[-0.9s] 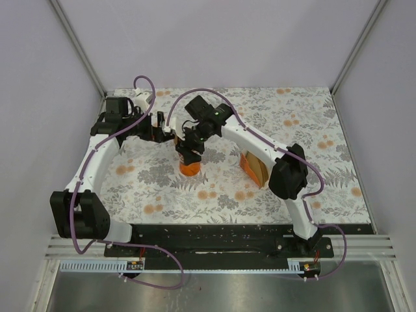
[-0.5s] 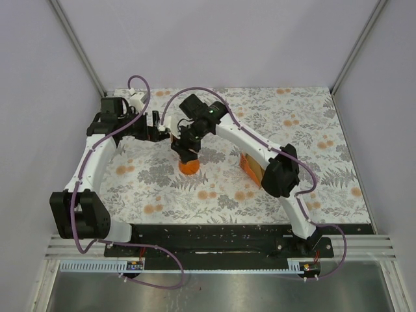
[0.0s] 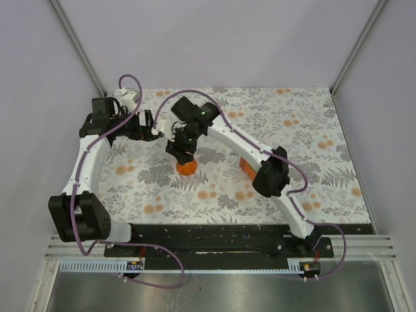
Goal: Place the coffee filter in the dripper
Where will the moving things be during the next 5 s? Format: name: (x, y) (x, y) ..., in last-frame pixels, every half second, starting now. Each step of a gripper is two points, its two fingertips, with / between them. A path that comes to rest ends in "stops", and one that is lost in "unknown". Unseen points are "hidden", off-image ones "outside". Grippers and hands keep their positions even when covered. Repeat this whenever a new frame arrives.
robot's left gripper: (148, 132)/(164, 134) (146, 132)/(163, 134) (147, 130)/(164, 132) (148, 129)/(164, 132) (151, 128)/(167, 132) (161, 129)/(176, 134) (155, 126)/(171, 131) (125, 130)/(144, 129) (118, 146)/(138, 143) (120, 146)/(140, 144) (122, 148)/(141, 146)
robot's right gripper: (181, 165)/(181, 154) (182, 166)/(183, 154) (183, 165)/(184, 151) (184, 164)/(185, 151) (183, 163)/(185, 149) (179, 153)/(181, 137) (192, 132)/(200, 117) (259, 120)/(276, 116) (289, 139)/(307, 142) stops

